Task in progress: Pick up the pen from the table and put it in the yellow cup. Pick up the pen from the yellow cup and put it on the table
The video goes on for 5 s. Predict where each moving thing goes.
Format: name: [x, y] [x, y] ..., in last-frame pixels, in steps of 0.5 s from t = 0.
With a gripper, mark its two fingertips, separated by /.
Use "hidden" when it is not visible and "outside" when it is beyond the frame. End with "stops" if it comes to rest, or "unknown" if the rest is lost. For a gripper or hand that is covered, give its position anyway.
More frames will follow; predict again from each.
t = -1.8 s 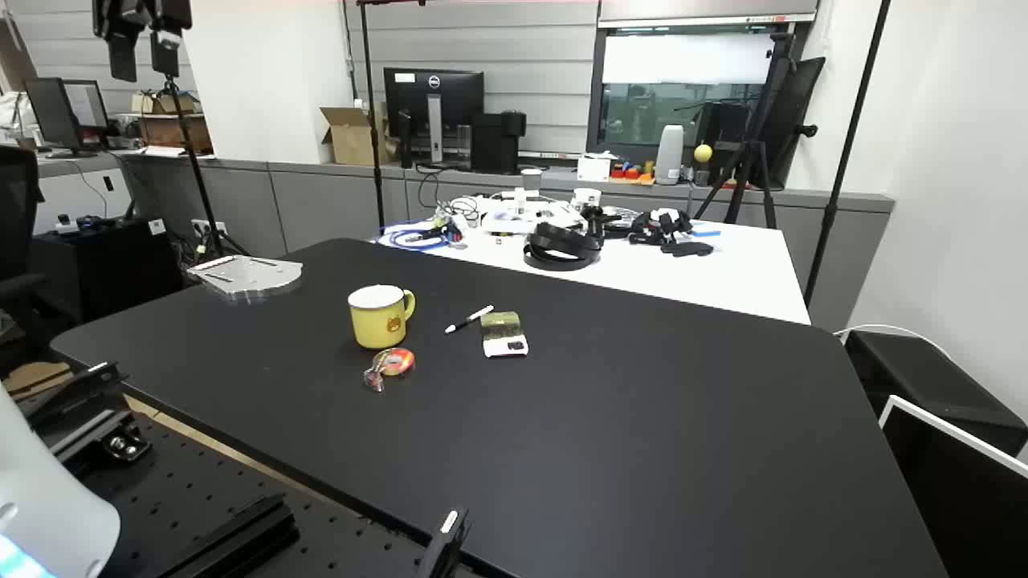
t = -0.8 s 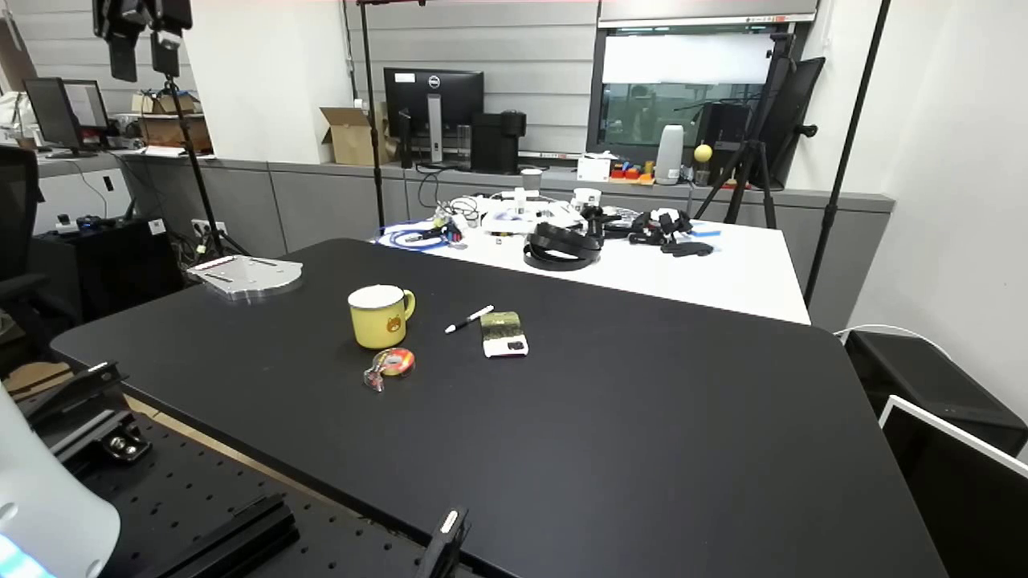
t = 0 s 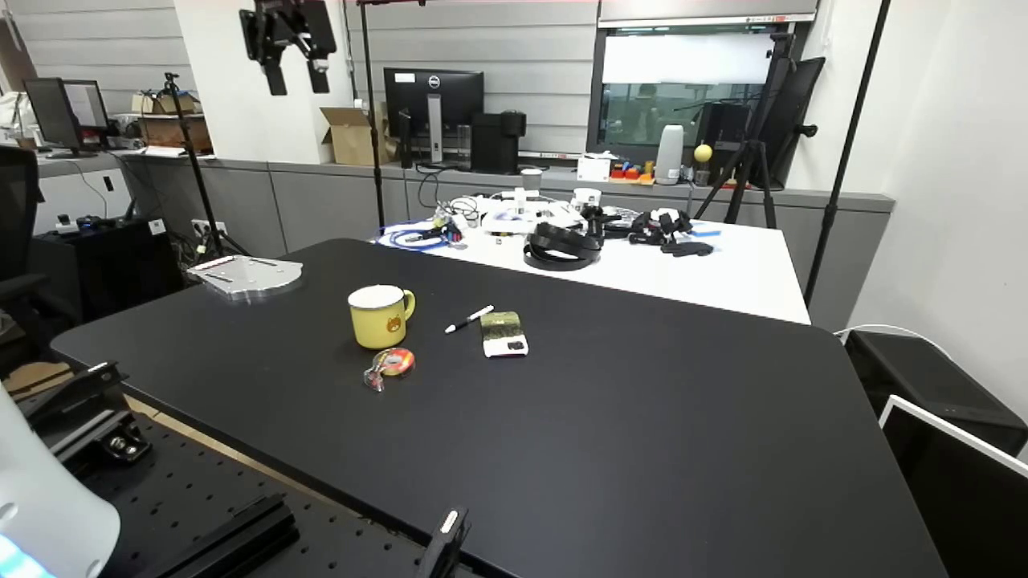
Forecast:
gripper: [321, 91]/[281, 92] [409, 121]/[365, 119] [454, 170]/[411, 164] [463, 183]/[422, 176] [463, 183]/[422, 175] [464, 181]/[425, 172] [476, 185]/[439, 174] [486, 217]/[451, 206] [491, 256]/[457, 244] [488, 282]/[455, 269] [472, 296]/[439, 284]

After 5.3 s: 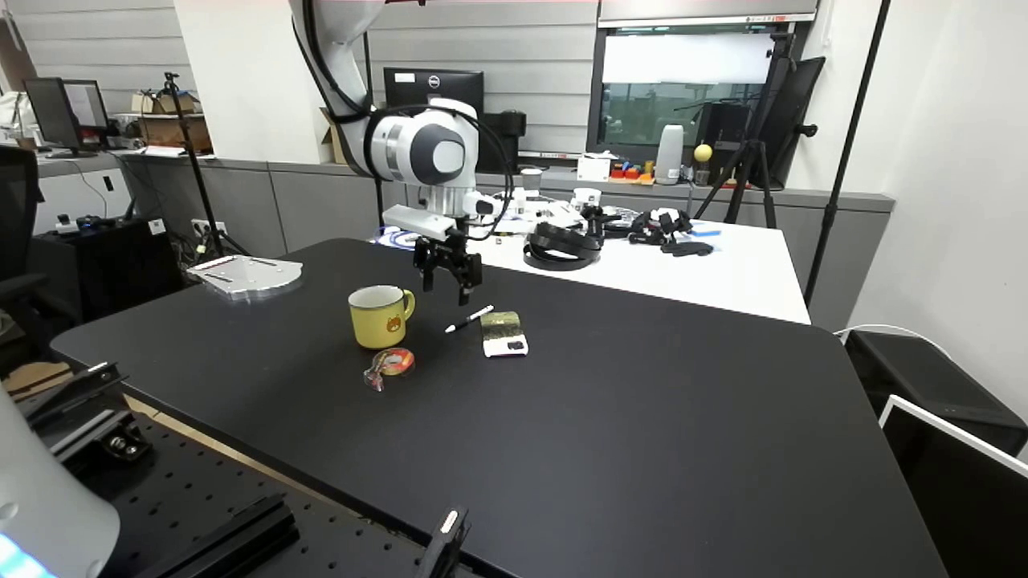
black and white pen: [469, 320] [469, 320] [469, 320] [470, 320] [473, 302] [469, 266] [446, 222] [414, 218] [388, 231] [372, 237] [361, 244]
gripper: [463, 303]/[431, 290] [472, 316]/[442, 302] [473, 324]/[449, 311] [467, 325]/[458, 320] [468, 319]/[464, 317] [469, 268]/[465, 266] [444, 221]/[440, 220] [410, 218]/[406, 217] [382, 234]/[378, 232] [365, 233]/[361, 230] [356, 243]/[353, 240]

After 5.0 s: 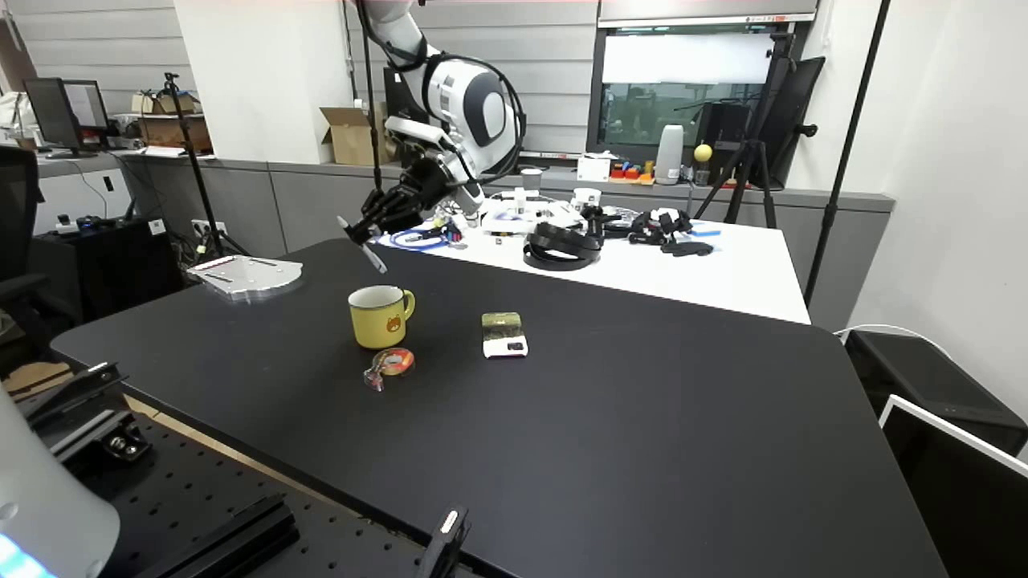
black and white pen: [361, 244] [364, 261] [374, 275] [375, 293] [371, 313] stops
gripper: [356, 243]/[353, 240] [358, 257]/[354, 254] [369, 271]/[366, 268] [378, 278]/[365, 267] [390, 269]/[364, 249] [405, 273]/[370, 255] [401, 277]/[365, 258] [398, 281]/[361, 262] [394, 282]/[357, 263] [394, 282]/[356, 263] [391, 291]/[354, 272]

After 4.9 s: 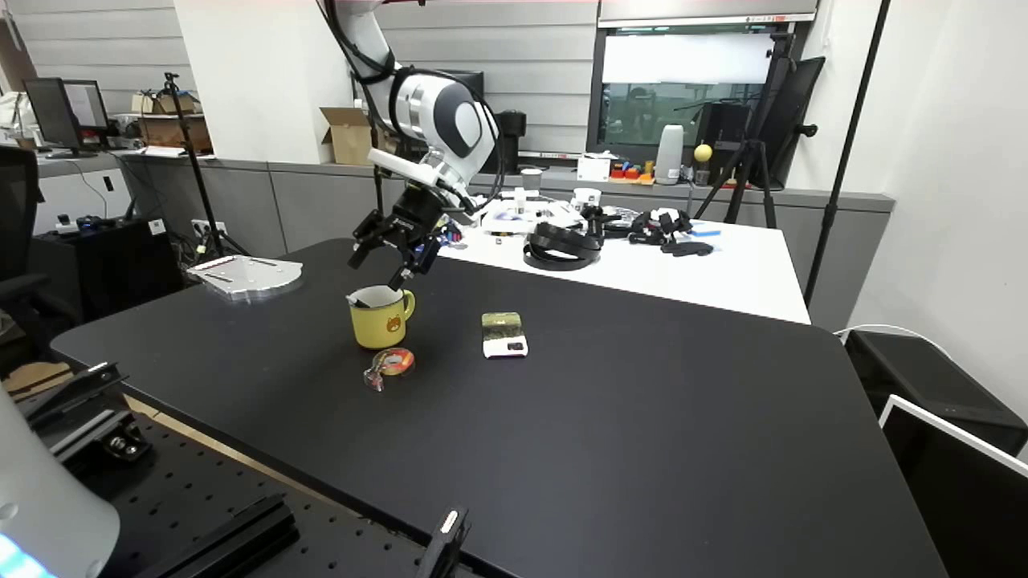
black and white pen: [371, 313] [371, 313] [371, 313] [373, 315] [368, 310] [358, 286] [348, 265] [344, 271] [346, 304] [344, 317] [344, 316]
gripper: [392, 288]/[355, 268] [385, 299]/[348, 279] [373, 306]/[348, 292] [358, 309]/[352, 306] [355, 304]/[350, 301] [345, 278]/[340, 275] [331, 246]/[326, 243] [336, 270]/[330, 268] [338, 314]/[332, 313] [340, 326]/[332, 325] [344, 319]/[313, 314]

